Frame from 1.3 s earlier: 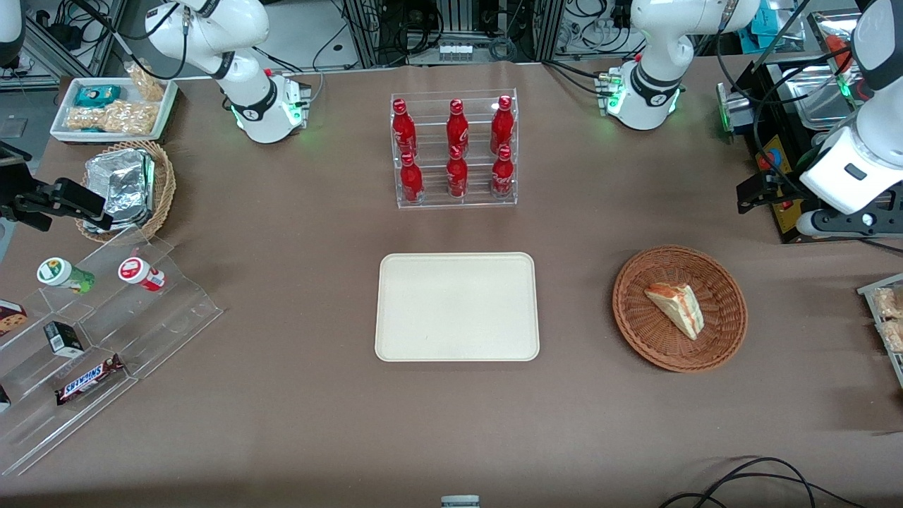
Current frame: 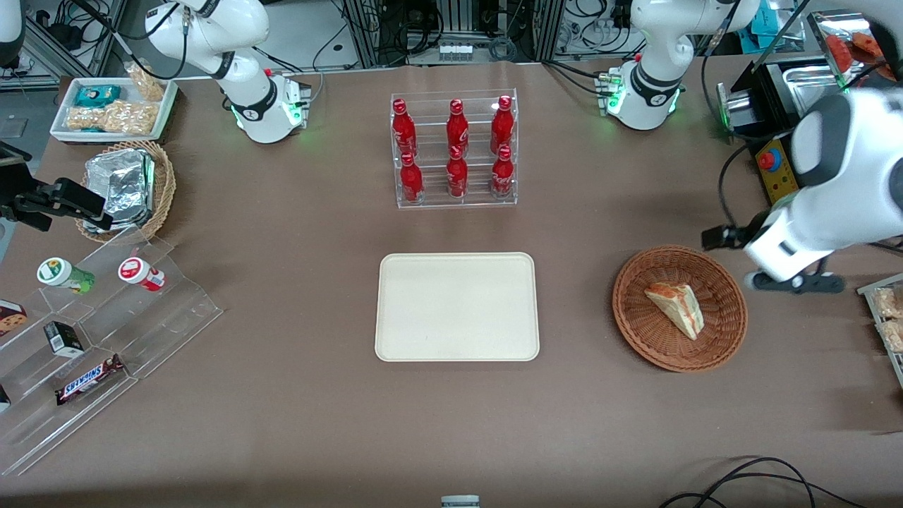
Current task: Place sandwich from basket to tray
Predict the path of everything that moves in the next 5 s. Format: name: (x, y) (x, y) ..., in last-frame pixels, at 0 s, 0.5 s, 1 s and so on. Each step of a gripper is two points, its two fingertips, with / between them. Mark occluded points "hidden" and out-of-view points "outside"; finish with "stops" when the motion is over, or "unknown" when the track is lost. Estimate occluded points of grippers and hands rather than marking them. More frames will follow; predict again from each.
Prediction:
triangular sandwich: (677, 308) (677, 308) (677, 308) (678, 304) (647, 298) (598, 295) (535, 299) (473, 302) (457, 303) stops
gripper: (709, 244)/(758, 246) (676, 284)/(717, 278) (672, 310)/(693, 280) (673, 307)/(680, 292) (669, 290)/(673, 285) (571, 285)/(577, 283) (483, 293)/(489, 292) (457, 289)/(464, 289) (444, 285)/(478, 279) (515, 273)/(558, 255) (604, 278)/(647, 259)

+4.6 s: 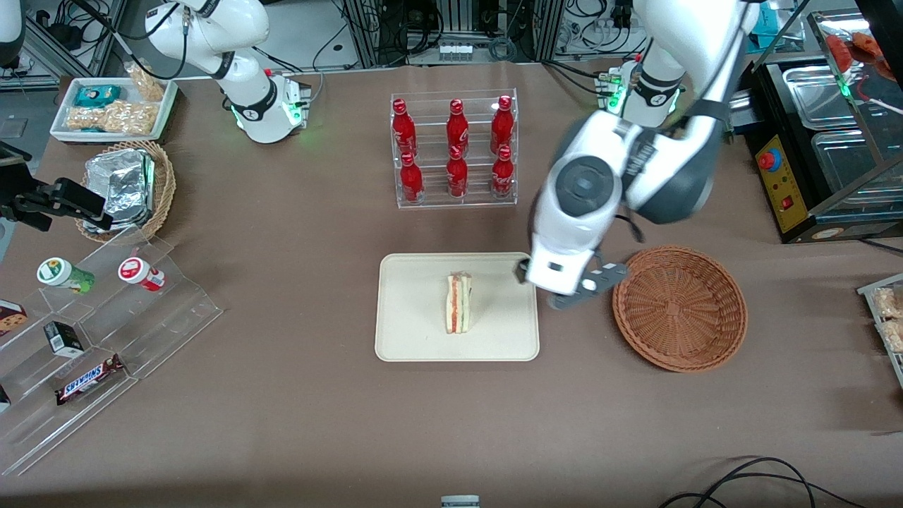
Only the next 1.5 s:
gripper: (534, 278)/(576, 258) (621, 273)/(664, 255) (682, 239)/(728, 228) (722, 219)/(773, 215)

